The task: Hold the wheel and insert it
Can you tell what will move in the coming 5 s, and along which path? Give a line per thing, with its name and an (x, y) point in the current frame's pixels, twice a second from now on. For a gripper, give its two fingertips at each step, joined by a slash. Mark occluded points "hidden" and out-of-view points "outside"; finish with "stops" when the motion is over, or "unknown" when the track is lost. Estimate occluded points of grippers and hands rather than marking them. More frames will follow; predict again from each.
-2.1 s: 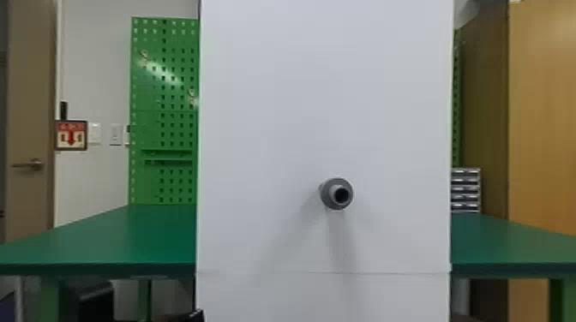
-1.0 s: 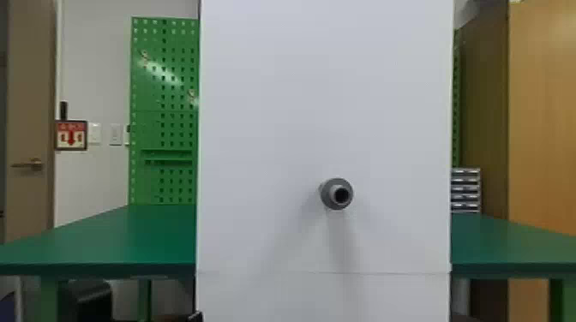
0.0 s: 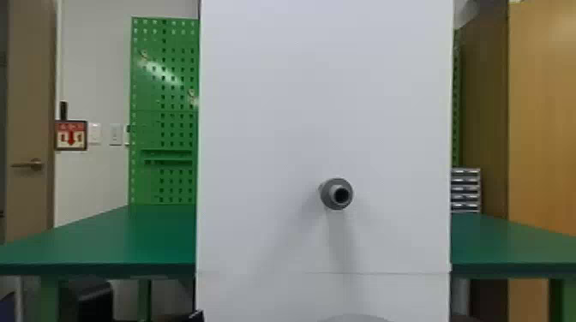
gray five-spoke wheel: (354, 320) (355, 320) (355, 320) (355, 303) (360, 265) (364, 226) (367, 195) (368, 195) (368, 194) (358, 194) (347, 195)
robot's left gripper: (211, 303)/(243, 317) (212, 303)/(245, 317) (212, 304)/(244, 318) (214, 304)/(247, 319) (218, 305)/(251, 320) (224, 306)/(256, 320) (230, 306)/outside stops
robot's right gripper: outside outside outside (431, 290)/(439, 290) (438, 243)/(446, 243) (438, 202)/(445, 201) (445, 184)/(453, 184) (444, 185)/(452, 184) (443, 185)/(450, 185) (434, 184)/(441, 183) (422, 184)/(429, 184)

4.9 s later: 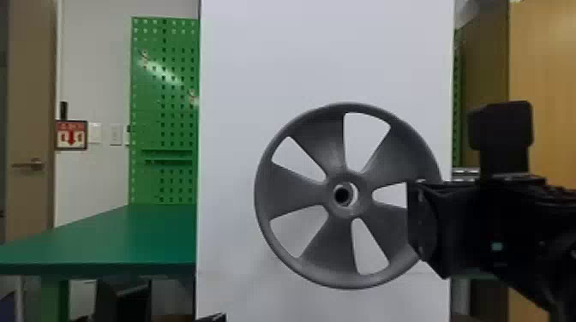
robot's right gripper: (423, 184)/(431, 184) (419, 184)/(426, 184) (419, 185)/(427, 184) (419, 185)/(426, 184) (416, 184)/(423, 184) (415, 188)/(421, 187) (414, 189)/(421, 189) (412, 189)/(418, 189) stops

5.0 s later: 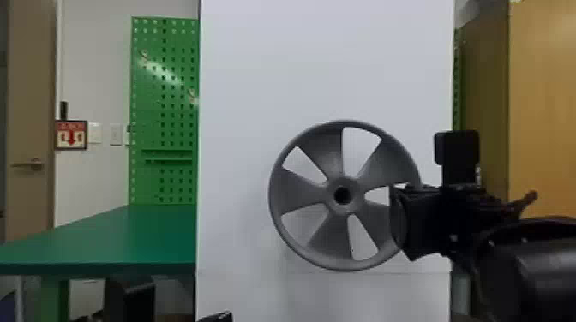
robot's right gripper: (408, 187)/(414, 186) (409, 186)/(415, 186) (408, 190)/(414, 190) (407, 192)/(413, 192) (406, 196)/(412, 196) (402, 197)/(407, 197) (396, 197)/(401, 197) (397, 197)/(402, 197) (397, 198)/(402, 198) (393, 199)/(405, 199) (381, 200)/(423, 200)

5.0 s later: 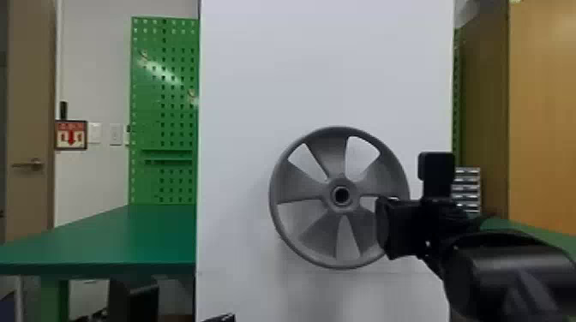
robot's left gripper: (241, 307)/outside (241, 307)/outside (239, 308)/outside (231, 308)/outside (223, 305)/(255, 319) stops
robot's right gripper: (381, 200)/(423, 200) (378, 200)/(428, 201) (373, 194)/(426, 195) (373, 214)/(429, 214) (372, 268)/(429, 267) outside outside outside outside stops

